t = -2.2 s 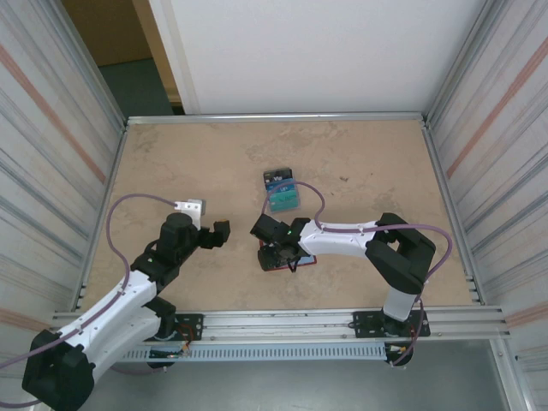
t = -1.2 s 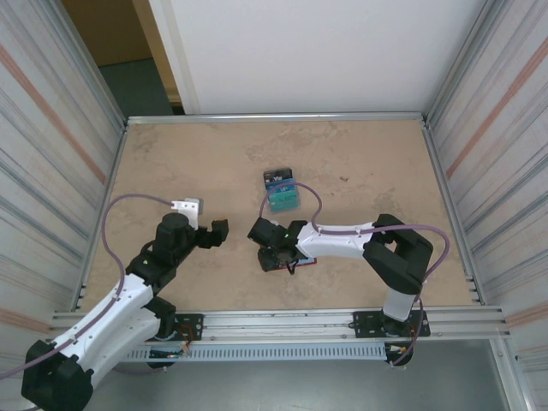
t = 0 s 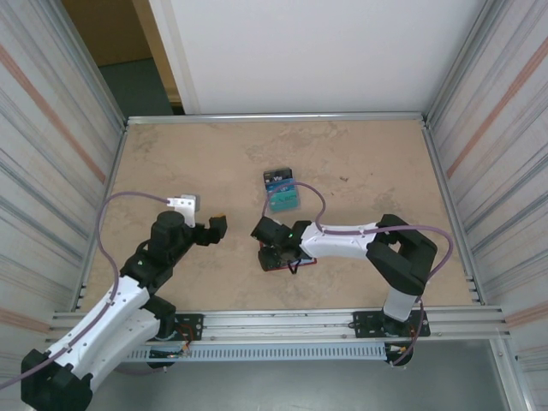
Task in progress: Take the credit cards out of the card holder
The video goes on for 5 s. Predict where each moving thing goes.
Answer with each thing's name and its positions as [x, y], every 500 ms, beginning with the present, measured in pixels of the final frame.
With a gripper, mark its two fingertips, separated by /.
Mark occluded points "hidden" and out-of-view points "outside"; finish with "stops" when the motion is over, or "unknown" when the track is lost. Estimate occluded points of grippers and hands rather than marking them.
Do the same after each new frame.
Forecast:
robot's left gripper: [191, 213]/[221, 216] [190, 213]/[220, 216] [191, 213]/[221, 216] [192, 209]/[223, 213] [192, 206]/[223, 210] [195, 206]/[226, 212] [234, 223]/[262, 238] [257, 233]/[282, 252] [249, 226]/[274, 243] [239, 228]/[264, 244] [238, 227]/[264, 242]
robot's right gripper: [267, 260]/[281, 255] [269, 259]/[279, 255] [273, 257]/[277, 256] [272, 267]/[278, 264] [282, 257]/[290, 253] [298, 249]/[308, 246] [314, 242]/[322, 241] [312, 238]/[320, 238] [303, 237]/[310, 238] [289, 245]/[295, 246] [282, 242]/[288, 243]

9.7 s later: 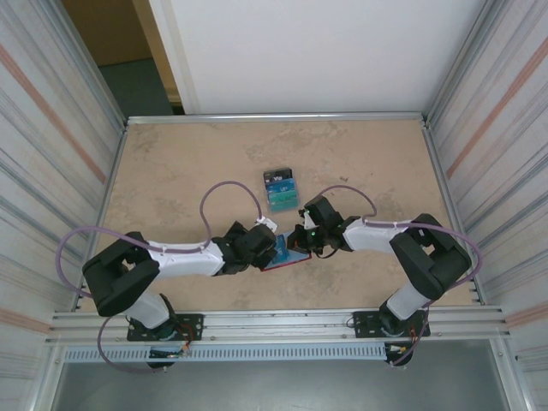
blue credit card: [278, 250] [277, 249] [276, 249] [289, 239] [283, 236] [278, 236] [277, 240] [269, 230] [269, 222] [271, 220] [273, 225]
robot's left gripper: [244, 230]/[268, 248] [244, 229]/[268, 247] [244, 229]/[268, 247] [240, 227]/[265, 245] [238, 209]/[263, 226] [259, 222]/[267, 242] [273, 243]/[273, 243] [265, 235]/[265, 235] [262, 223]/[262, 223] [266, 222]/[267, 224] [260, 207]/[270, 226]
robot's right gripper: [288, 245]/[288, 245] [282, 242]/[284, 243] [280, 242]/[280, 242] [292, 236]/[292, 236] [287, 229]/[287, 229] [282, 231]/[282, 231] [279, 239]/[279, 239] [291, 226]/[301, 212] [280, 220]/[286, 209] [279, 217]/[279, 217] [283, 225]/[283, 225]

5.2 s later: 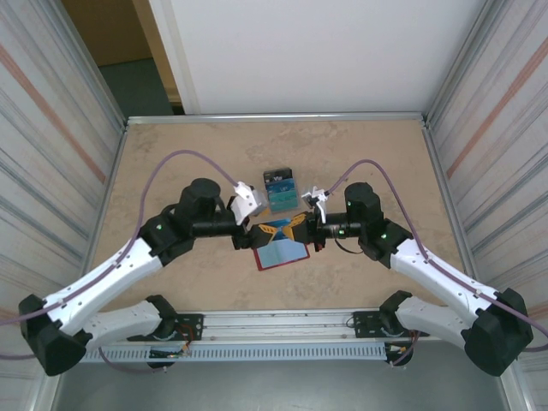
blue credit card: [274, 229] [277, 223] [279, 205] [282, 184] [282, 180] [280, 184] stops
robot's left gripper: [268, 213]/[276, 231] [276, 229]/[276, 230] [274, 193]/[274, 193] [284, 174]/[284, 175] [284, 182]/[284, 182] [281, 184]/[281, 184] [281, 183]/[281, 184] [279, 181]/[280, 186] [262, 164]/[275, 183] [205, 200]/[234, 209] [186, 212]/[217, 214]
robot's right gripper: [283, 227]/[283, 227] [286, 228]/[287, 225] [301, 224]/[319, 200] [308, 220]/[331, 201] [311, 220]/[335, 202] [312, 221]/[336, 203] [311, 221]/[335, 203] [312, 221]/[336, 203] [307, 217]/[327, 208] [277, 243]/[288, 238] [261, 254]/[269, 249]

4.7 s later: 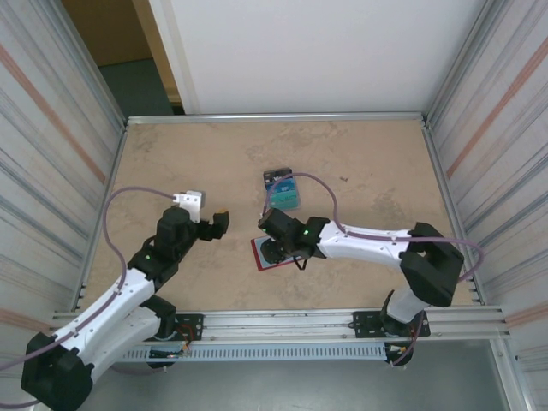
robot's left gripper: [192, 206]/[223, 211] [187, 213]/[217, 215] [187, 214]/[218, 215] [187, 213]/[218, 215] [186, 211]/[217, 213] [194, 212]/[226, 217] [200, 210]/[232, 216] [206, 209]/[237, 216] [213, 214]/[243, 224] [216, 217]/[246, 227] [217, 225]/[247, 236]
robot's right gripper: [268, 250]/[276, 246] [259, 256]/[270, 250] [260, 257]/[272, 251] [262, 256]/[272, 251] [268, 254]/[269, 254] [268, 256]/[271, 255] [275, 253]/[281, 252] [295, 254]/[303, 252] [302, 246]/[310, 244] [298, 242]/[304, 241] [298, 236]/[305, 234]

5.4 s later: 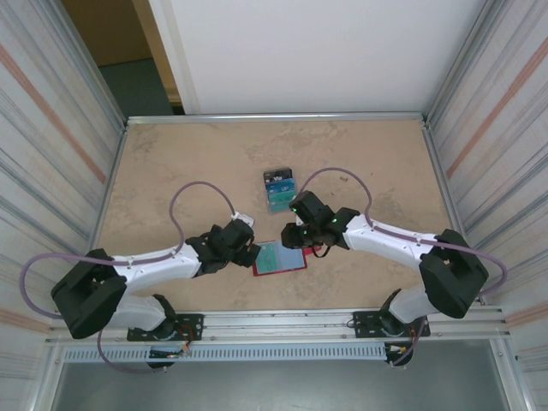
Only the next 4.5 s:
robot's right gripper: [285, 238]/[291, 238] [272, 247]/[276, 248] [273, 252]/[277, 253] [275, 256]/[278, 256] [273, 256]/[277, 257] [274, 258]/[278, 259] [272, 258]/[274, 259] [270, 258]/[271, 258] [275, 257]/[275, 257] [283, 254]/[284, 254]

